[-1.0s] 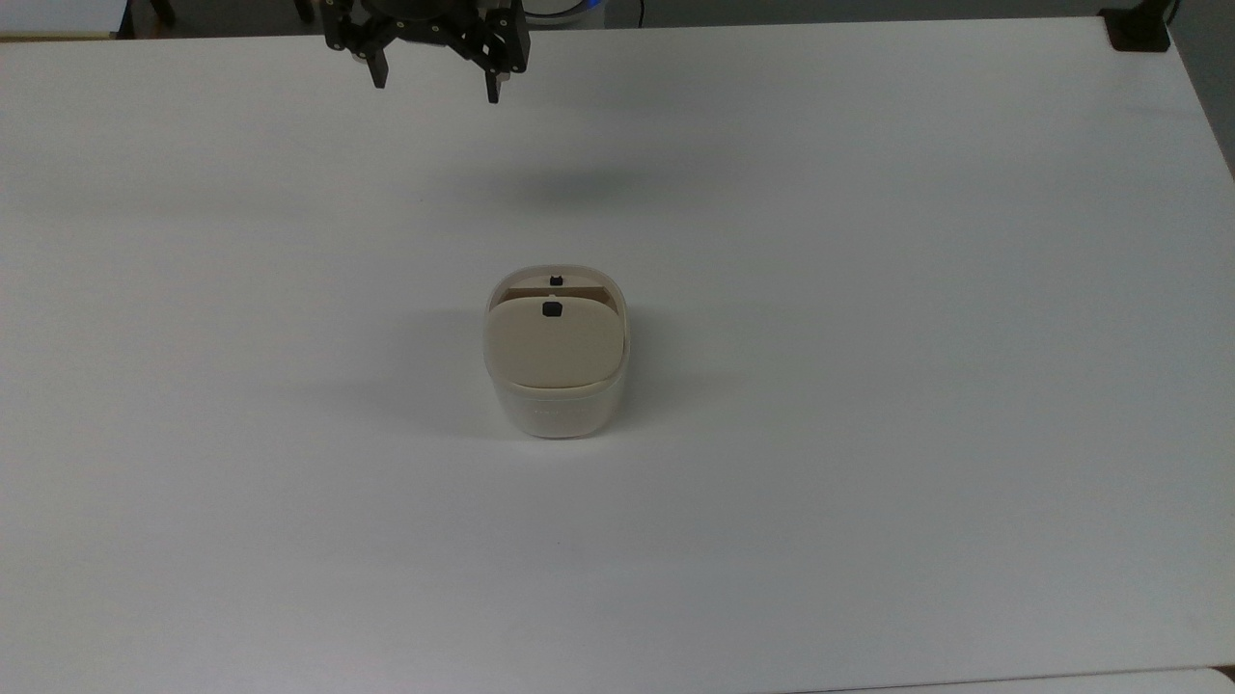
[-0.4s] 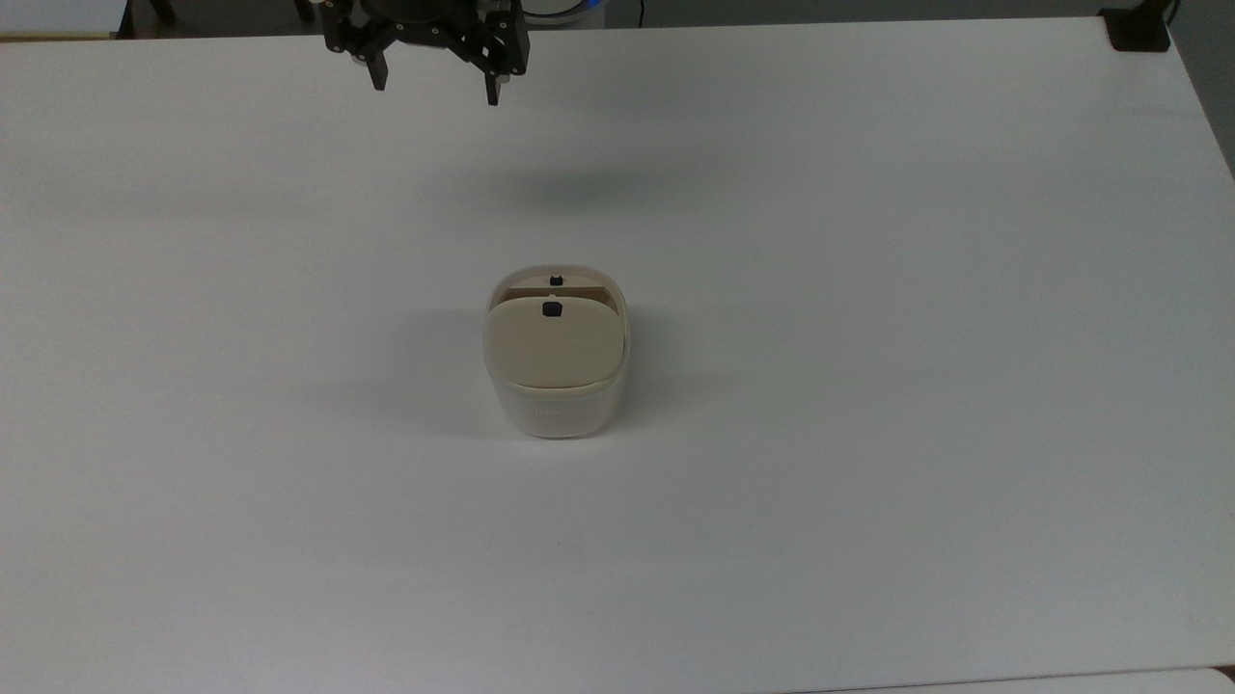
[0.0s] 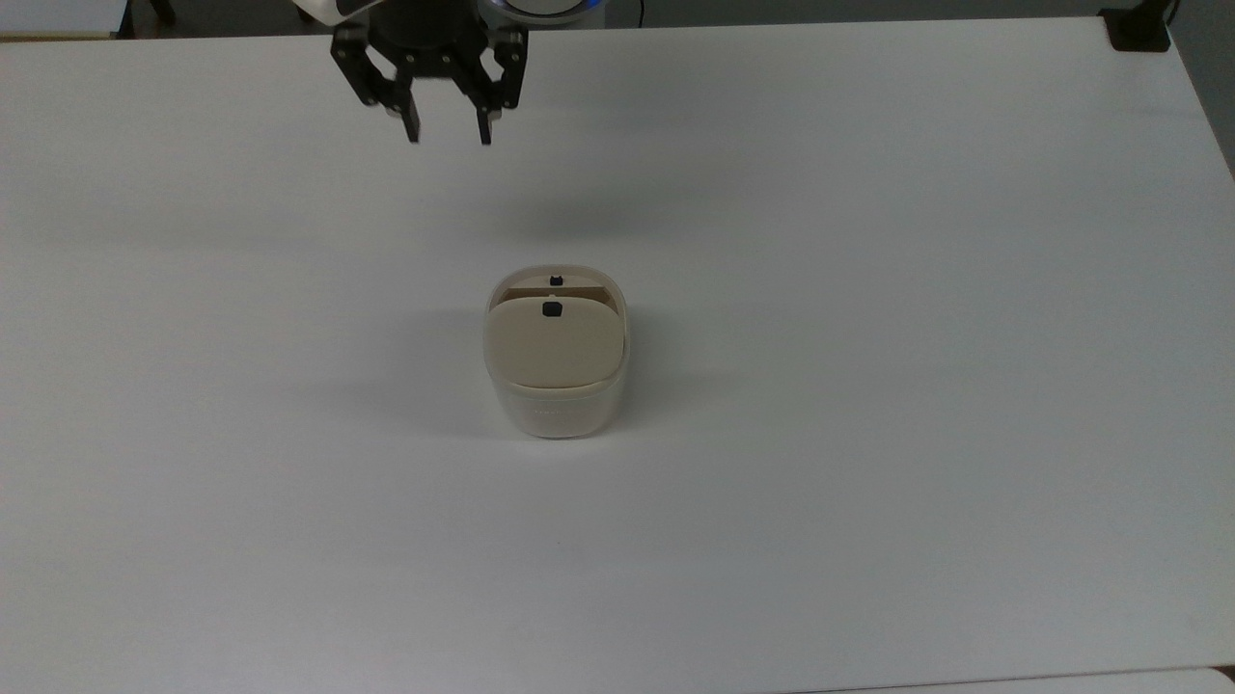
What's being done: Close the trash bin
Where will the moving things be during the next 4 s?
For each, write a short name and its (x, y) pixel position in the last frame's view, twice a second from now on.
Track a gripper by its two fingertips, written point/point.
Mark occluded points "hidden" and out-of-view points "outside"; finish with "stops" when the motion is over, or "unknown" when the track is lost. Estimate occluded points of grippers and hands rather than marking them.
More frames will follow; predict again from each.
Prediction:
gripper: (422, 145)/(488, 146) (494, 273)/(495, 273) (541, 330)/(542, 330) (554, 310)/(555, 310) (559, 309)/(560, 308) (560, 317)/(561, 317) (560, 308)/(562, 307) (480, 149)/(525, 143) (404, 79)/(506, 79)

